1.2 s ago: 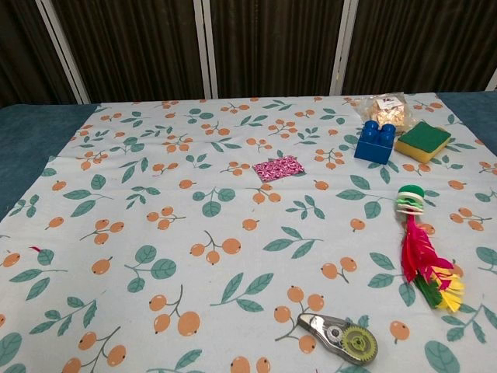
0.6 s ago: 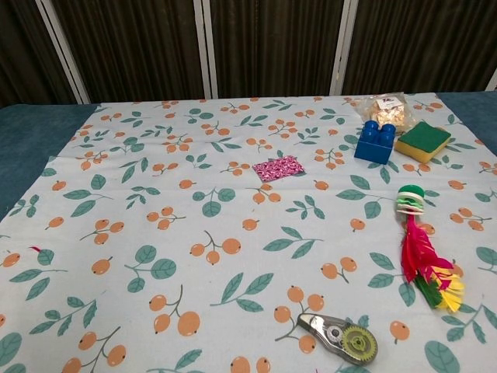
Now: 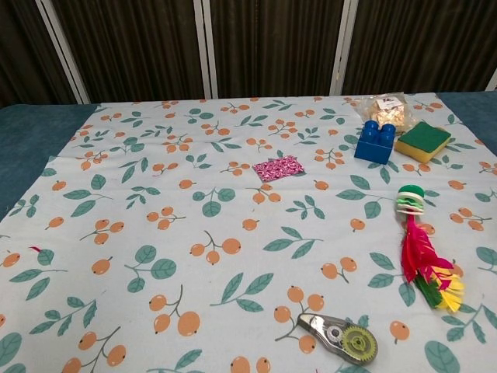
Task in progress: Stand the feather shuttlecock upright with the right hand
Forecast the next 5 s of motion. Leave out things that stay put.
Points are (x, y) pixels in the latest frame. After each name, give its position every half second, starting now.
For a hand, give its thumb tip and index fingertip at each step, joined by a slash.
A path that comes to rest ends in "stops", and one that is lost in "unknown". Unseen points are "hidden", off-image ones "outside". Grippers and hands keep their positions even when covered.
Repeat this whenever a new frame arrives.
colorful feather shuttlecock: (424, 252) (424, 252) (424, 252) (424, 252) (424, 252) (423, 251) (423, 249) (422, 247) (417, 243) (409, 221) (412, 186)
black and silver robot hand: outside outside (493, 275)/(455, 224) (477, 294)/(426, 250) (452, 281)/(425, 253) (435, 274)/(423, 256) (423, 265)/(417, 256) (414, 259)/(412, 255) (409, 255)/(405, 251) (400, 218)/(396, 215) (411, 169)/(406, 166)

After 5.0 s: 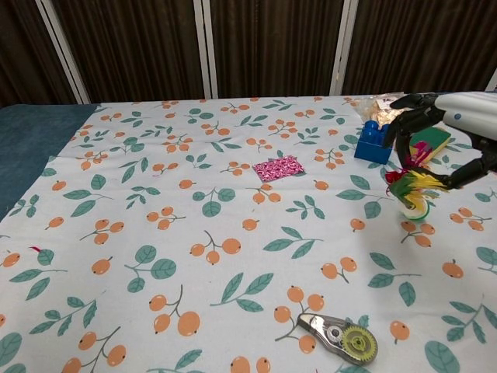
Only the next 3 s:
colorful feather shuttlecock: (412, 186) (418, 169) (431, 163) (444, 160) (454, 162) (457, 166) (457, 166)
black and silver robot hand: (411, 169)/(406, 166) (422, 152)/(414, 147) (446, 148)/(430, 132) (476, 139)/(465, 104) (495, 132)/(493, 81) outside outside

